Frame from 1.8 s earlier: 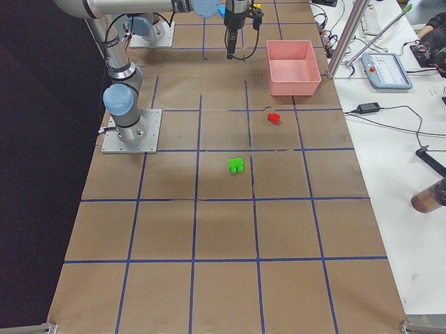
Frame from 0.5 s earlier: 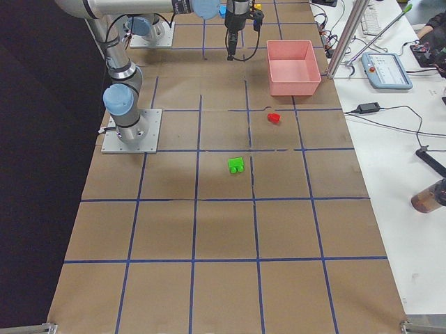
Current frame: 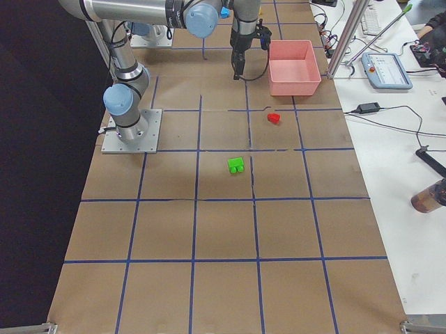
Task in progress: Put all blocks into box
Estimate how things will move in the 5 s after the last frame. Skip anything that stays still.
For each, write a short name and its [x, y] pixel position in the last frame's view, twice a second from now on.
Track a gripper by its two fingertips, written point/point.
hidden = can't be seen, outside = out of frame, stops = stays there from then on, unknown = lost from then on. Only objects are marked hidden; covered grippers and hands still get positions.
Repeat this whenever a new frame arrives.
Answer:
robot's left gripper: outside outside outside outside outside outside [231, 4]/[219, 5] [234, 8]/[222, 10] [233, 10]/[221, 13] [232, 12]/[220, 14] [229, 14]/[221, 16]
robot's right gripper: [235, 64]/[236, 80] [235, 104]/[239, 123] [230, 133]/[236, 151] [228, 143]/[234, 162] [230, 152]/[236, 170] [232, 157]/[237, 174] [232, 158]/[236, 176] [231, 158]/[235, 176] [232, 161]/[236, 177] [235, 162]/[238, 175] [236, 163]/[239, 174]

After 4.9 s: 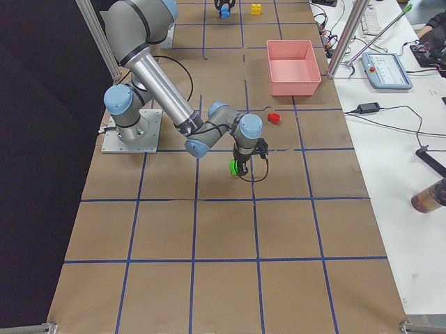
green block: [237, 167] [248, 161] [258, 154] [268, 125] [268, 105] [267, 88] [268, 80] [270, 75] [273, 69] [278, 67] [282, 71]
blue block: [224, 12] [231, 10] [238, 8] [253, 9] hidden hidden hidden hidden [286, 69] stops
robot's left gripper: [230, 14]/[221, 16] [231, 12]/[223, 13] [242, 9]/[234, 13] [257, 9]/[250, 13] [271, 20]/[264, 25] [281, 35]/[274, 40] [296, 43]/[289, 49] [297, 40]/[286, 48] [281, 18]/[269, 25] outside/[253, 4] outside
robot's right gripper: [236, 163]/[239, 174] [240, 162]/[243, 174] [256, 152]/[261, 164] [268, 122]/[271, 134] [268, 89]/[270, 100] [266, 82]/[268, 92] [267, 82]/[268, 93] [268, 83]/[270, 94] [274, 75]/[274, 85] [278, 59]/[278, 68] [284, 66]/[284, 75]

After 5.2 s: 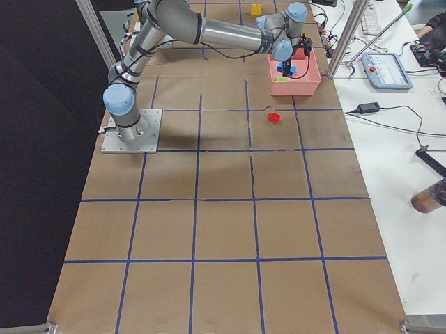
red block: [274, 118] [274, 118] [274, 118] [274, 118] [274, 118] [274, 118] [274, 118] [274, 119] [274, 119] [276, 117] [279, 106]
yellow block: [256, 9] hidden hidden hidden [261, 6] [273, 6] [287, 13] [295, 29] [300, 45] [305, 57] hidden
robot's left gripper: outside/[253, 0] outside/[253, 6] [253, 5]/[253, 11] [254, 7]/[254, 12] [257, 8]/[257, 10] [269, 2]/[270, 4] [284, 13]/[286, 15] [294, 32]/[297, 33] [295, 40]/[298, 43] [296, 36]/[299, 39] [284, 24]/[282, 31]
robot's right gripper: [284, 66]/[284, 75] [285, 56]/[286, 70] [282, 56]/[284, 70] [275, 82]/[275, 97] [272, 98]/[268, 112] [275, 107]/[268, 119] [277, 111]/[268, 123] [276, 114]/[269, 123] [274, 116]/[270, 122] [275, 116]/[271, 120] [279, 105]/[275, 110]

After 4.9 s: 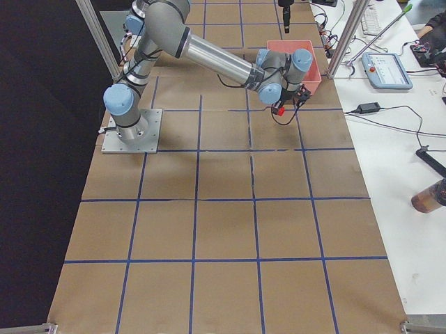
red block: [279, 111] [282, 86] [285, 61] [288, 60] [289, 62] [288, 67] [286, 74] [284, 79] stops
robot's left gripper: [288, 26]/[288, 33] [270, 12]/[262, 21] outside/[249, 8] outside/[244, 3] outside stops
robot's right gripper: [278, 109]/[275, 114] [283, 82]/[280, 87] [285, 59]/[284, 64] [293, 60]/[293, 65] [291, 62]/[291, 72] [287, 62]/[288, 75] [283, 63]/[285, 75] [282, 60]/[285, 72] [280, 53]/[283, 66] [256, 52]/[258, 65] [232, 43]/[234, 56]

